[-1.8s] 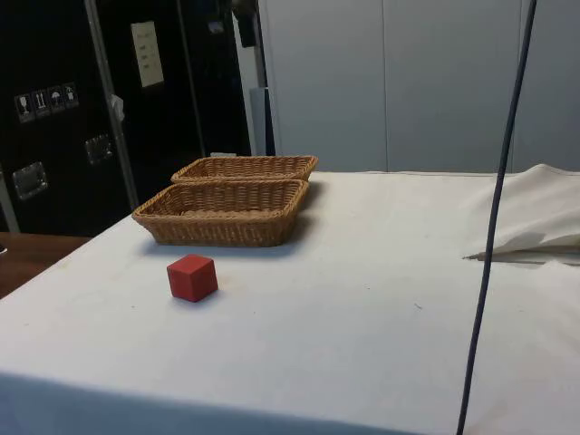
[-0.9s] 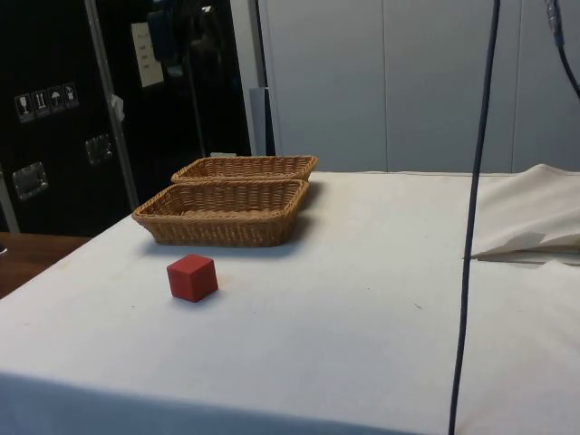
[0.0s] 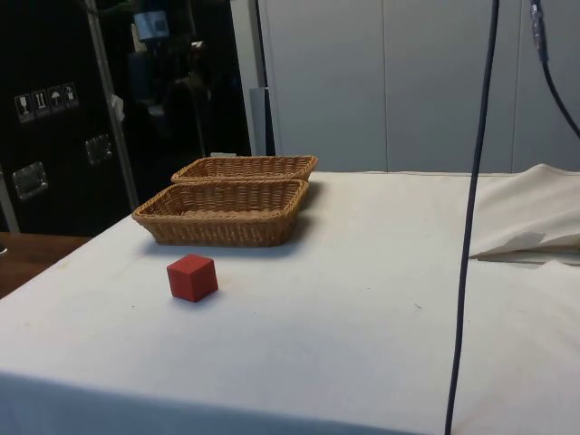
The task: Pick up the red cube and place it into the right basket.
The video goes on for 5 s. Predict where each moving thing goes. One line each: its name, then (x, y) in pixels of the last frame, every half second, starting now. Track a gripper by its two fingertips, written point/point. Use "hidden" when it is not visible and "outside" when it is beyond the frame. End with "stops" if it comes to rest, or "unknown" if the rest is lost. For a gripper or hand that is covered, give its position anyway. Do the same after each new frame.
red cube: (192, 277) (192, 277) (192, 277) (192, 277) (192, 277) (192, 277) (192, 277) (191, 278) (187, 262) (182, 241) (182, 221)
black gripper: (163, 137)/(205, 121) (159, 166)/(206, 148) (163, 194)/(210, 175) (162, 224)/(209, 204) (157, 252)/(204, 231) (160, 270)/(206, 246) (167, 287)/(211, 261) (178, 290)/(206, 267) (177, 274)/(200, 252) (173, 252)/(196, 231) (175, 232)/(195, 213)

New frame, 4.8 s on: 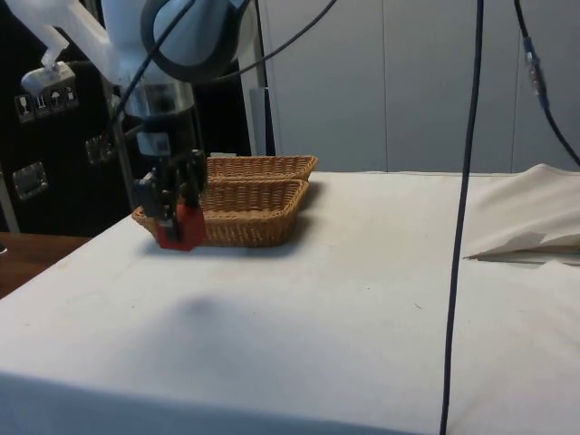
red cube: (179, 227) (187, 213) (194, 199) (202, 186) (213, 174) (220, 167) (227, 157) (234, 153) (241, 151) (248, 150) (254, 164)
black gripper: (171, 238)/(193, 218) (179, 223)/(199, 204) (187, 207)/(205, 191) (196, 193)/(212, 177) (208, 182)/(222, 167) (216, 174)/(229, 160) (224, 165)/(236, 152) (230, 160)/(242, 148) (237, 157)/(248, 146) (246, 157)/(256, 146) (251, 169)/(261, 158)

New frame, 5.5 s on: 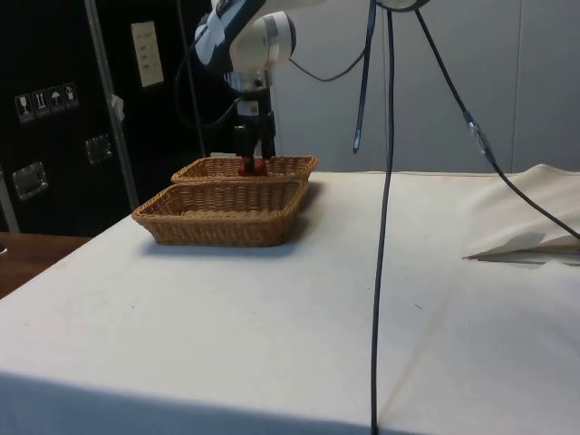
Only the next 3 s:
black gripper: (249, 170)/(266, 159) (247, 157)/(266, 144) (238, 147)/(257, 134) (223, 137)/(244, 125) (214, 135)/(236, 123) (211, 135)/(231, 122) (210, 141)/(228, 127)

